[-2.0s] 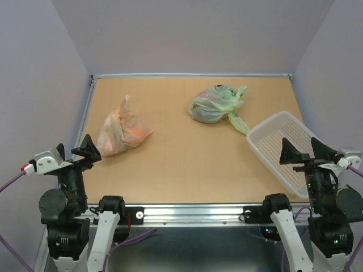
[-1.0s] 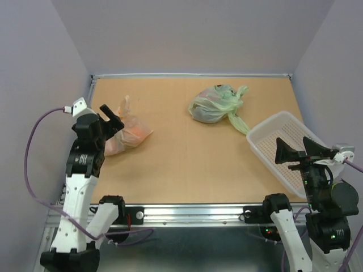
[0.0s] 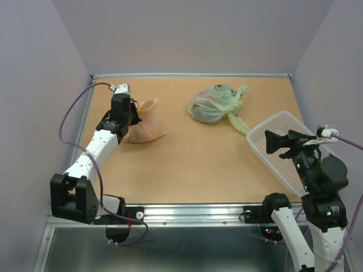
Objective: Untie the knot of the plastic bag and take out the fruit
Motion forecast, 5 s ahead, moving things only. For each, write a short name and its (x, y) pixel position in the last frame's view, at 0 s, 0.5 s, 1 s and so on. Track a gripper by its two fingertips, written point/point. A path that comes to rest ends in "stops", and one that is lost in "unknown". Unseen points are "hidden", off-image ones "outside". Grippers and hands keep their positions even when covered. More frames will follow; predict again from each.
translucent orange plastic bag: (142, 125) (192, 135) (185, 154) (176, 164) (174, 166) (173, 167) (172, 171) (176, 170) (177, 145) (168, 148) (165, 149)
robot's left gripper: (136, 115)/(136, 115) (180, 126)/(180, 126) (176, 151)/(176, 151) (166, 156)/(166, 156) (165, 159)/(165, 159) (158, 159)/(167, 157) (164, 146)/(177, 148) (174, 154)/(174, 154) (148, 123)/(148, 123) stops
robot's right gripper: (265, 130)/(287, 129) (237, 130)/(252, 132) (206, 142)/(219, 141) (189, 142)/(204, 138) (171, 158)/(184, 152) (184, 164)/(184, 164) (184, 163)/(184, 163) (186, 160)/(186, 160) (203, 144)/(203, 144) (194, 157)/(208, 149) (174, 146)/(184, 134)

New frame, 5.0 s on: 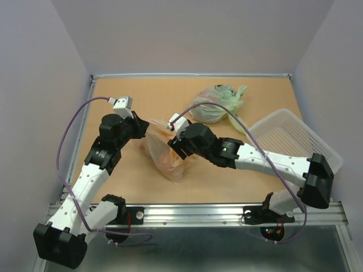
translucent orange plastic bag: (165, 149) (164, 150) (174, 138) (178, 142) (178, 145) (179, 146) (177, 139) (174, 131) (174, 138) (173, 141) (173, 142)
robot's left gripper: (148, 122)/(148, 122) (144, 123)/(144, 123) (137, 116)/(137, 116) (136, 118)/(148, 114) (154, 125)/(171, 125) (157, 127)/(176, 127) (158, 113)/(158, 113) (151, 109)/(151, 109) (153, 125)/(153, 125) (154, 116)/(154, 116) (155, 118)/(155, 118)
robot's right gripper: (174, 146)/(184, 134) (178, 138)/(178, 138) (209, 124)/(209, 124) (202, 131)/(202, 131) (200, 135)/(200, 135) (199, 136)/(199, 136) (208, 131)/(208, 131) (214, 121)/(217, 121) (193, 120)/(210, 111) (176, 136)/(191, 131) (175, 137)/(184, 135)

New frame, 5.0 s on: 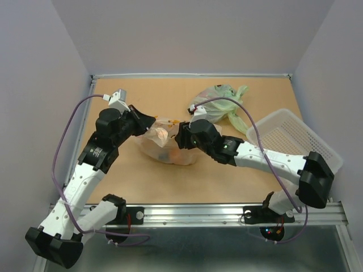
translucent orange plastic bag: (173, 142) (166, 144) (167, 146) (169, 146) (170, 148) (171, 151) (171, 149) (173, 148) (179, 144) (181, 141) (180, 141)
dark purple plum: hidden hidden hidden (175, 146) (175, 146) (176, 146) (177, 147) (178, 146) (180, 142) stops
robot's left gripper: (155, 118)/(155, 118) (148, 107)/(148, 107) (147, 107)/(149, 106) (123, 105)/(142, 101) (143, 135)/(162, 133) (139, 148)/(158, 143) (141, 148)/(157, 143) (150, 145)/(150, 145) (155, 141)/(155, 141) (154, 139)/(154, 139) (159, 136)/(159, 136)
robot's right gripper: (175, 137)/(184, 135) (179, 178)/(185, 174) (165, 163)/(180, 152) (175, 131)/(195, 120) (174, 139)/(189, 129) (180, 134)/(180, 134) (179, 133)/(179, 133) (194, 127)/(194, 127) (201, 123)/(201, 123) (201, 111)/(215, 108) (185, 117)/(198, 109)

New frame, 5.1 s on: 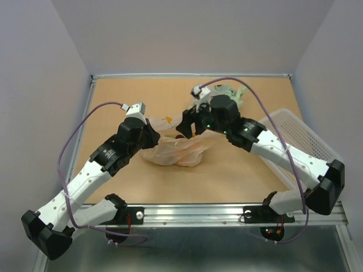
translucent orange plastic bag: (180, 141) (179, 142) (176, 142) (175, 142) (171, 152) (171, 152) (174, 155) (179, 156) (182, 160) (189, 156) (191, 154)
orange fruit with green leaf: hidden hidden hidden (176, 150) hidden (179, 163) (178, 161) (179, 162) (178, 163) (185, 161) (184, 163)
pink-orange peach: hidden hidden hidden hidden hidden hidden (189, 154) (190, 156) (191, 158) (198, 155) (197, 156)
green round fruit: (167, 142) (167, 142) (170, 142) hidden hidden hidden (169, 147) hidden hidden (175, 153) (175, 150)
dark purple plum: (179, 139) hidden hidden hidden (178, 148) hidden (178, 147) hidden hidden (187, 151) (188, 150)
robot's left gripper: (159, 135)/(159, 135) (156, 134)/(158, 134) (146, 125)/(160, 125) (140, 117)/(154, 115) (145, 120)/(160, 118) (128, 110)/(148, 106) (153, 136)/(172, 134) (159, 145)/(178, 144) (156, 152)/(158, 152) (154, 153)/(154, 153) (162, 144)/(162, 144)
robot's right gripper: (175, 130)/(186, 120) (170, 150)/(173, 147) (176, 155)/(176, 155) (175, 170)/(175, 170) (177, 197)/(179, 188) (166, 154)/(179, 139) (193, 136)/(209, 129) (209, 146)/(209, 146) (213, 149)/(213, 149) (211, 147)/(223, 143) (184, 143)/(195, 134)

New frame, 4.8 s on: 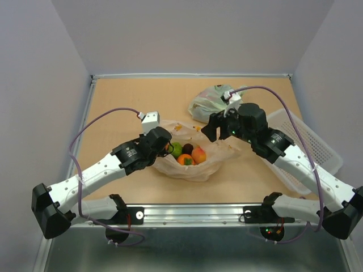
translucent orange plastic bag: (192, 152) (190, 158) (188, 162) (186, 164) (188, 163) (183, 158) (180, 153) (183, 152) (185, 152) (186, 153) (187, 156)
orange fruit with green leaf: (185, 162) (183, 166) (183, 166) (184, 168) (185, 169) (194, 159) (235, 120) (261, 124) (278, 149) (284, 162) hidden
red-yellow apple: (164, 147) hidden hidden hidden hidden (159, 149) (158, 142) (159, 140) stops
dark brown fruit: hidden (170, 161) (171, 163) (171, 166) (171, 167) (168, 164) (164, 157) stops
robot's left gripper: (162, 145)/(162, 145) (161, 146)/(161, 146) (163, 160)/(163, 160) (164, 162)/(164, 162) (164, 164)/(164, 164) (161, 160)/(161, 160) (150, 143)/(150, 143) (151, 140)/(151, 140) (153, 139)/(153, 139) (156, 140)/(156, 140) (159, 149)/(159, 149)
robot's right gripper: (200, 131)/(212, 124) (182, 181)/(190, 173) (182, 189)/(191, 179) (177, 167)/(193, 159) (178, 167)/(193, 160) (176, 156)/(191, 148) (224, 108)/(243, 108) (267, 119)/(284, 126) (261, 122)/(280, 131) (230, 110)/(248, 111) (177, 149)/(191, 140)

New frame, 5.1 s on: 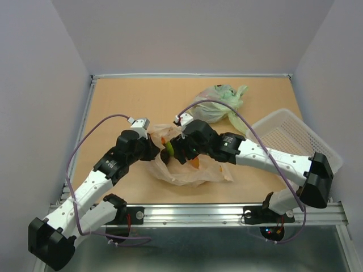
translucent orange plastic bag: (187, 156) (187, 158) (188, 154) (190, 157) (190, 157) (189, 156) (191, 157) (187, 154) (185, 142) (181, 147) (180, 148)
pink-orange peach: (194, 160) (195, 162) hidden hidden (197, 163) (195, 163) (195, 168) (189, 143) (211, 114) (260, 115) (272, 137)
green round fruit: (173, 148) (173, 148) (176, 150) (179, 151) (179, 151) (179, 151) (179, 150) (180, 151) (179, 143) (174, 144) (170, 145)
red-yellow apple: (162, 142) (163, 143) (164, 144) hidden (166, 144) (167, 145) (168, 146) (168, 142) (165, 135) (160, 137) (157, 139)
dark purple plum: hidden hidden hidden hidden hidden hidden hidden (192, 157) (190, 150) (185, 150) (182, 151)
dark brown fruit: (164, 156) (166, 158) (168, 158) (172, 160) (172, 159) (172, 159) (172, 160) (170, 159) (168, 147) (163, 150) (161, 151)
robot's left gripper: (159, 149)/(159, 149) (161, 152)/(161, 152) (162, 152)/(162, 152) (163, 152)/(163, 152) (165, 149)/(165, 149) (162, 146)/(162, 146) (163, 150)/(163, 150) (154, 140)/(154, 140) (146, 126)/(146, 126) (139, 130)/(139, 130) (140, 131)/(140, 131)
robot's right gripper: (175, 154)/(187, 145) (179, 161)/(191, 152) (192, 157)/(207, 149) (198, 164)/(212, 157) (185, 157)/(200, 148) (182, 163)/(198, 155) (188, 171)/(200, 164) (180, 146)/(194, 137) (201, 118)/(218, 112) (256, 111)/(274, 114) (268, 126)/(287, 134)

